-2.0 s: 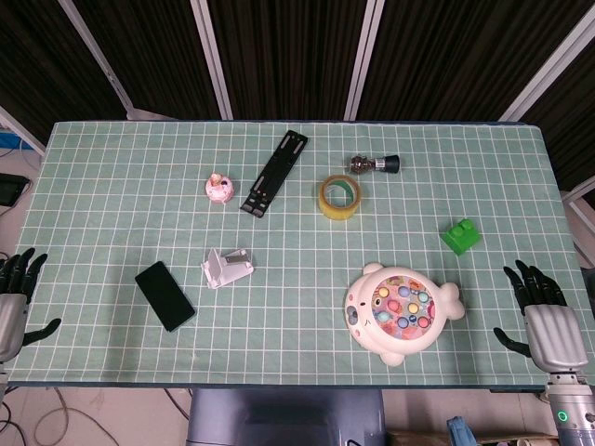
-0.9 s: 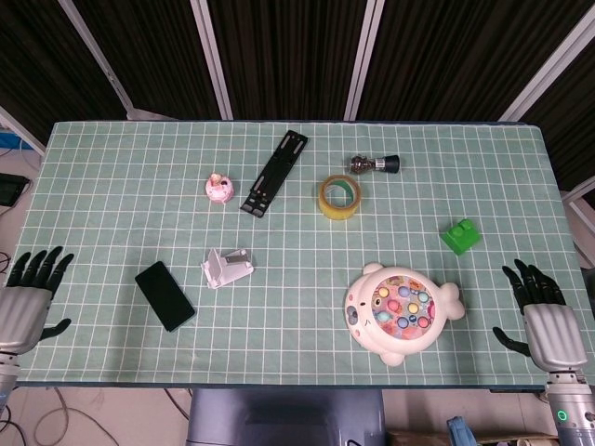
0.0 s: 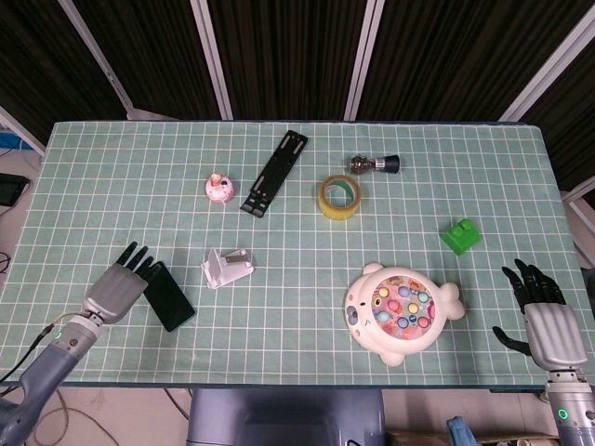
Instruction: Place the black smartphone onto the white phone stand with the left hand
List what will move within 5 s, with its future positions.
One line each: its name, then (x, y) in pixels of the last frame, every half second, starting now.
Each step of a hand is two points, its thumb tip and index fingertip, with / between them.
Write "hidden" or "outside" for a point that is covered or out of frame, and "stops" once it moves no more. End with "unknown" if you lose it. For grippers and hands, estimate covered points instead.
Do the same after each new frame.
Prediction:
black smartphone: (165, 296) (165, 296) (165, 296) (166, 296) (165, 297) (171, 287) (184, 268) (201, 260) (200, 258) (202, 257) (208, 256)
left robot hand: (134, 302)/(162, 266) (153, 308)/(181, 274) (157, 311)/(184, 277) (158, 313)/(185, 280) (158, 313)/(183, 282) (165, 304)/(186, 269) (186, 290)/(195, 250) (207, 281)/(201, 243) (207, 279)/(197, 245) (208, 277)/(198, 246) (213, 278)/(204, 247)

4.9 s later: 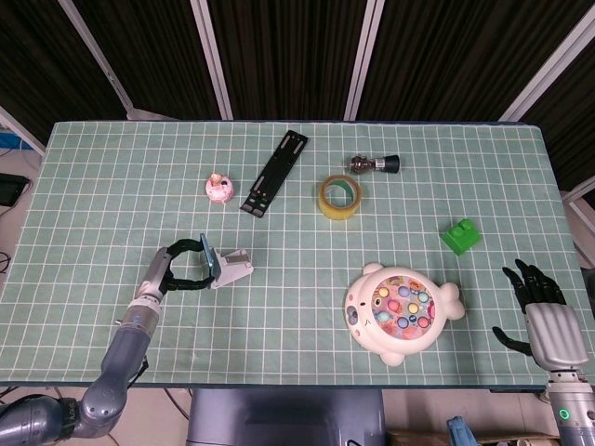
left robot hand: (213, 278)/(204, 247) (216, 278)/(207, 247) (215, 276)/(207, 246) (215, 276)/(207, 245) (216, 277)/(207, 246) (217, 279)/(209, 247) (216, 277)/(208, 245) (214, 273)/(207, 242) (214, 274)/(202, 232) (208, 283)/(191, 229) (152, 292)/(142, 232)

